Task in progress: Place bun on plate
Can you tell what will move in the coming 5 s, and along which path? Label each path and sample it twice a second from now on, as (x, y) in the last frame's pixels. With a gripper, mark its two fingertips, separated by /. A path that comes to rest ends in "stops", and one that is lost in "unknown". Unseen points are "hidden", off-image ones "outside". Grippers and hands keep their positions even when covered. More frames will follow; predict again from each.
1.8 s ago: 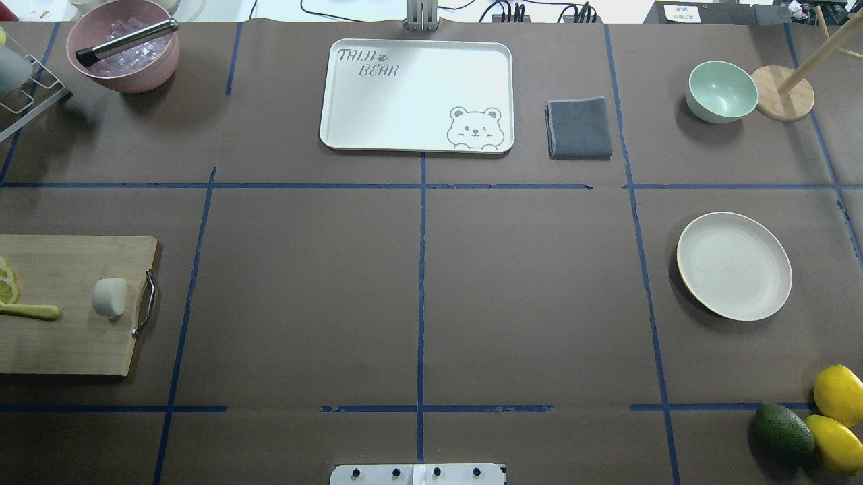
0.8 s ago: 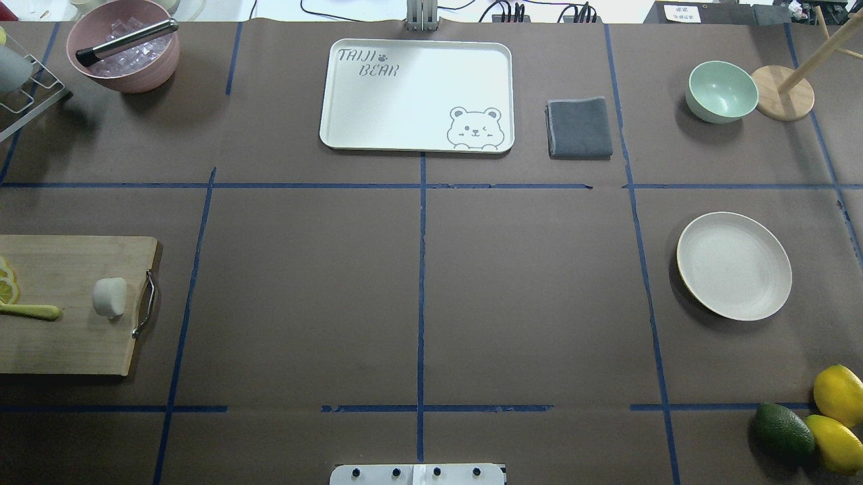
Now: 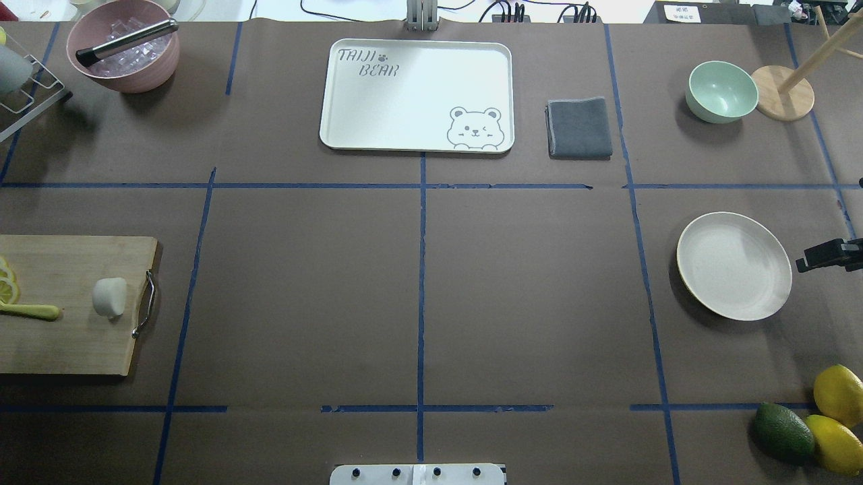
round white plate: (734, 265) (734, 265) (731, 268) (692, 255) (612, 229) (482, 225) (418, 243) (409, 253) stops
robot's right gripper: (789, 267)/(833, 266) (773, 272)/(813, 270) (779, 272)/(788, 271) (748, 252)/(751, 252) (651, 213)/(653, 213) (517, 224)/(519, 224) (464, 243)/(466, 244) (449, 257)/(469, 260) (470, 225)/(517, 235) (544, 176)/(594, 177) (720, 144)/(767, 132)

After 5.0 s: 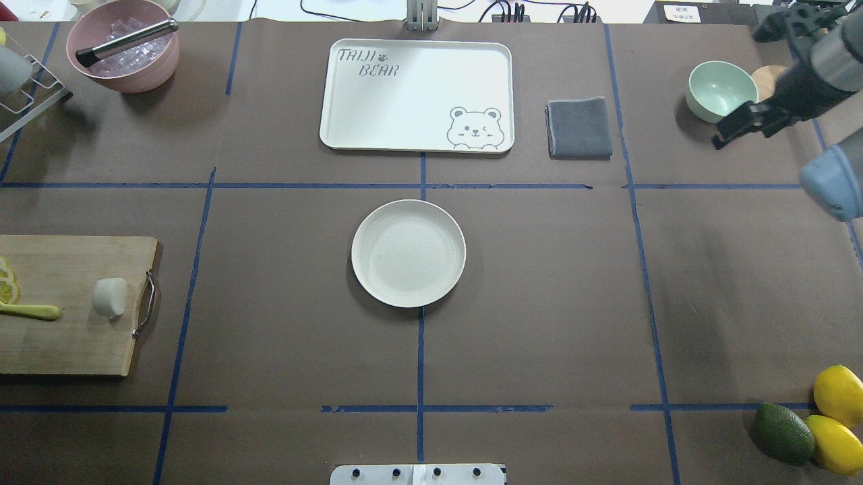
small white bun: (109, 296) (109, 296) (109, 296) (109, 296) (109, 296) (109, 296) (109, 296) (108, 297) (109, 298) (116, 294) (214, 259)
robot's left gripper: outside outside outside outside outside/(39, 195) (56, 238)/(106, 243) (80, 272)/(130, 275) (91, 290)/(130, 293) (105, 294)/(126, 295) (128, 282)/(144, 283) (224, 231)/(241, 231)
robot's right gripper: (720, 144)/(767, 132) outside outside outside stops

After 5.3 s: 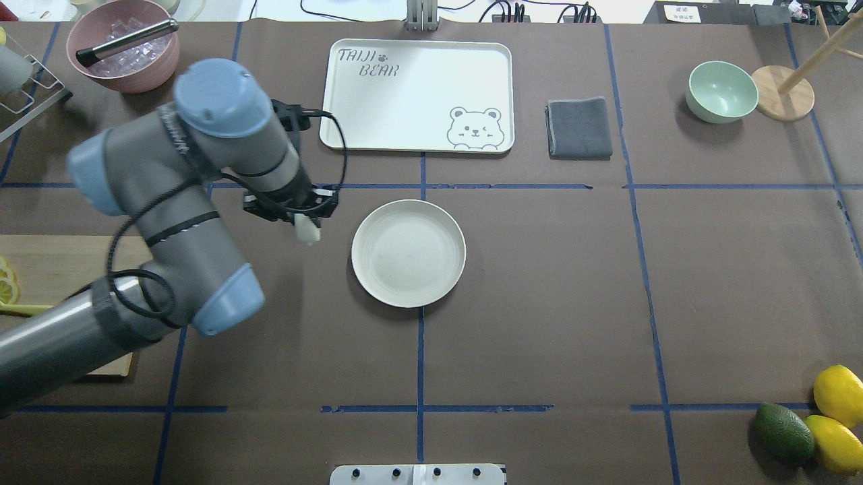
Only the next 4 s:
small white bun: (307, 228) (403, 239) (411, 252) stops
robot's left gripper: (300, 223)/(317, 222) (398, 235)/(415, 233) (402, 249)/(432, 246) (344, 235)/(398, 235) (122, 200)/(180, 218) outside outside outside outside

